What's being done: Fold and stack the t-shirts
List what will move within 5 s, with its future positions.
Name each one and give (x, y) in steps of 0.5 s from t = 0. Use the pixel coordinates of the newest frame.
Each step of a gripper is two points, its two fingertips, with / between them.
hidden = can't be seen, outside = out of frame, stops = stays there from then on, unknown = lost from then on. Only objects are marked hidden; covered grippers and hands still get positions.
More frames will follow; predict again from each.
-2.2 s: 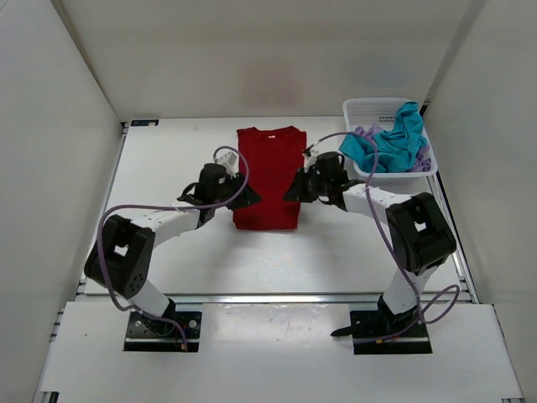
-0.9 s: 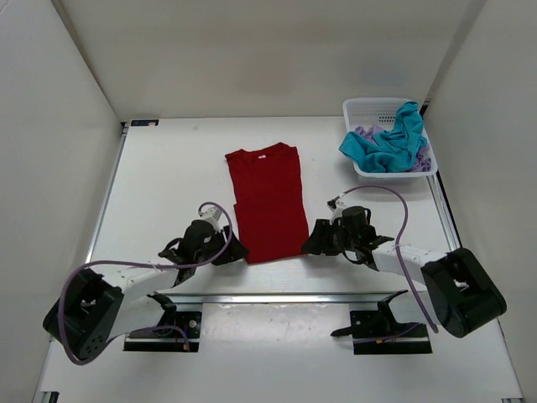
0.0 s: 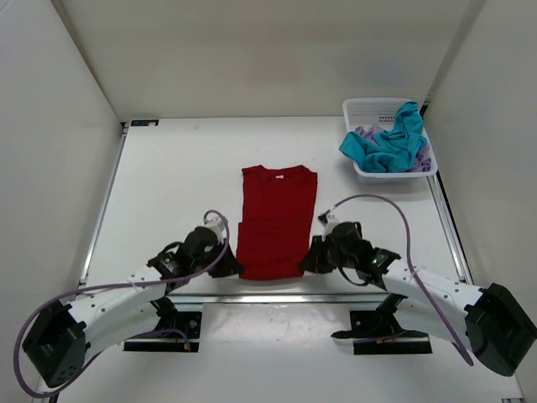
red t-shirt: (276, 222) (279, 190) (279, 177) (279, 175) (279, 175) (279, 175) (281, 180) (282, 202) (283, 214) stops
robot's left gripper: (241, 268)/(242, 268) (250, 168)/(251, 167) (236, 158)/(245, 152) (254, 183)/(264, 180) (241, 202)/(252, 197) (253, 196)/(256, 195) (248, 196)/(248, 196) (247, 216)/(247, 216) (227, 227)/(241, 221) (239, 194)/(253, 189) (246, 191)/(257, 187)
robot's right gripper: (299, 265)/(299, 265) (307, 165)/(307, 165) (297, 149)/(305, 151) (304, 183)/(308, 184) (316, 193)/(322, 195) (314, 191)/(316, 191) (318, 200)/(318, 200) (319, 227)/(319, 227) (322, 229)/(323, 229) (314, 192)/(317, 192) (307, 193)/(310, 193)

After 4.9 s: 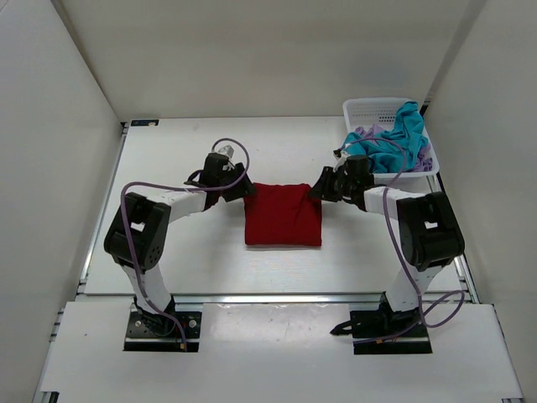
red t-shirt: (283, 214) (283, 214) (282, 214) (283, 212) (284, 211) (284, 211) (284, 211) (284, 211) (283, 213) (289, 211) (240, 181)
robot's left gripper: (244, 194)/(257, 189) (252, 188)/(256, 186) (246, 186)/(246, 186) (243, 185)/(244, 185) (233, 177)/(240, 173) (251, 189)/(256, 186) (236, 190)/(241, 186) (260, 221)/(265, 218) (242, 230)/(255, 223) (243, 222)/(257, 216) (250, 174)/(250, 174)
robot's right gripper: (308, 193)/(311, 194) (306, 190)/(308, 190) (315, 195)/(315, 195) (316, 187)/(316, 187) (316, 177)/(316, 177) (294, 188)/(294, 188) (293, 186)/(297, 187) (306, 218)/(306, 218) (310, 223)/(313, 224) (312, 214)/(318, 214) (312, 236)/(316, 236)

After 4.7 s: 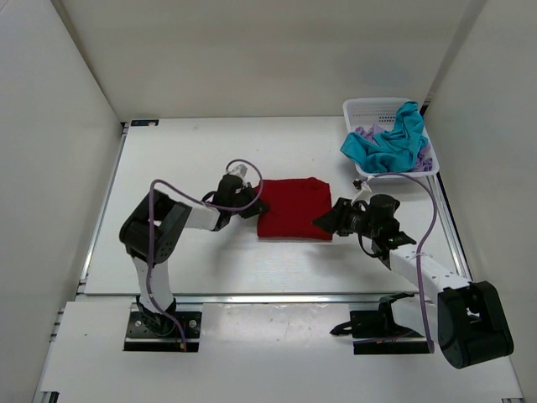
red t-shirt: (294, 208) (196, 158) (149, 151) stops
robot's left gripper: (267, 207)/(267, 207) (173, 161)/(173, 160) (150, 169)/(151, 166) (151, 180)/(159, 160) (210, 183)/(233, 176) (229, 197)/(253, 194) (243, 186)/(269, 190) (250, 179)/(274, 187) (245, 171)/(265, 171) (255, 193)/(255, 193) (243, 218)/(253, 220)
robot's right gripper: (314, 221)/(319, 221) (306, 242)/(310, 242) (302, 249)/(305, 249) (299, 246)/(307, 244) (312, 207)/(334, 208) (318, 181)/(343, 181) (311, 187)/(338, 183) (312, 179)/(339, 176) (311, 175)/(335, 171) (316, 172)/(316, 172) (379, 151)/(397, 157)

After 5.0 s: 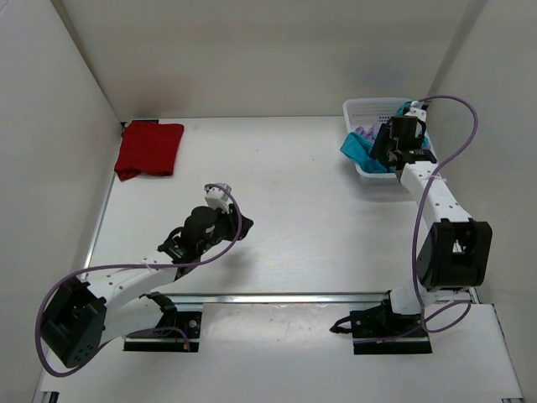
teal t-shirt: (389, 144) (389, 144) (387, 144) (387, 144) (385, 143) (349, 120) (269, 218) (279, 218) stops
robot's left gripper: (243, 220)/(253, 221) (242, 223)/(252, 224) (242, 221)/(252, 222) (240, 221)/(250, 223) (241, 223)/(251, 224) (232, 191)/(242, 190) (191, 187)/(200, 183) (234, 212)/(243, 210) (248, 178)/(261, 175) (253, 180)/(266, 179) (256, 179)/(261, 179)
robot's right gripper: (379, 152)/(398, 158) (379, 155)/(396, 159) (391, 138)/(391, 138) (390, 142)/(401, 146) (389, 152)/(389, 152) (343, 68)/(343, 68) (311, 190)/(311, 190) (312, 197)/(312, 197) (315, 210)/(325, 211) (318, 234)/(330, 235) (323, 237)/(336, 237)

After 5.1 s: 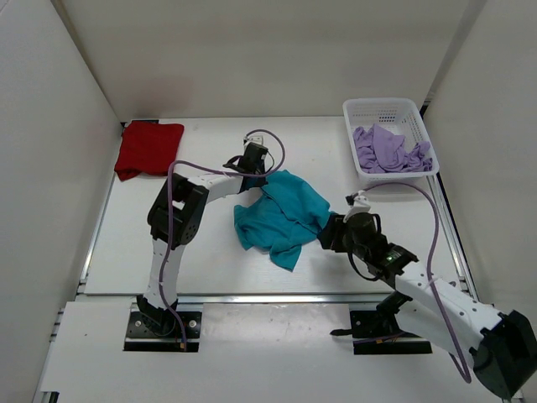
teal t-shirt: (281, 218) (281, 218) (273, 208) (254, 185) (260, 191) (232, 184) (258, 218) (258, 178) stops
robot's left gripper: (259, 179)/(260, 179) (256, 177)/(256, 177) (243, 149)/(243, 149) (150, 106)/(150, 106) (160, 142)/(160, 142) (161, 143)/(161, 143) (170, 171)/(170, 171) (166, 187)/(180, 174) (195, 188)/(214, 181) (207, 174)/(224, 170) (209, 176)/(209, 176)
robot's right gripper: (318, 237)/(328, 236) (292, 252)/(298, 251) (304, 218)/(304, 218) (334, 127)/(334, 127) (325, 100)/(325, 100) (289, 126)/(289, 126) (298, 108)/(298, 108) (310, 101)/(320, 102) (284, 225)/(295, 222) (292, 220)/(302, 219) (296, 212)/(296, 212)

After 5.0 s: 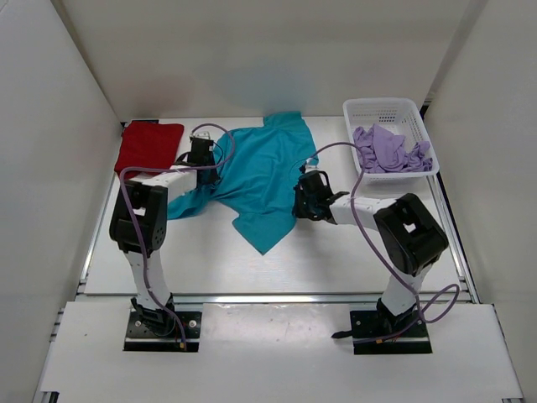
teal t-shirt: (258, 178) (268, 179) (267, 175) (267, 175) (267, 175) (267, 175) (267, 175) (267, 175) (269, 176) (268, 170) (264, 156)
robot's left gripper: (210, 177)/(210, 177) (195, 149)/(195, 149) (179, 158)/(198, 150) (184, 182)/(193, 177) (175, 231)/(184, 219) (179, 221)/(182, 215) (179, 214)/(179, 214) (184, 203)/(184, 203) (185, 205)/(185, 205) (190, 148)/(190, 148) (134, 84)/(134, 84)
robot's right gripper: (294, 211)/(294, 211) (338, 220)/(338, 220) (336, 186)/(342, 188) (321, 215)/(327, 215) (313, 235)/(323, 235) (310, 236)/(320, 235) (323, 239)/(334, 240) (319, 236)/(327, 237) (323, 235)/(323, 235) (350, 173)/(350, 173) (344, 79)/(344, 79)

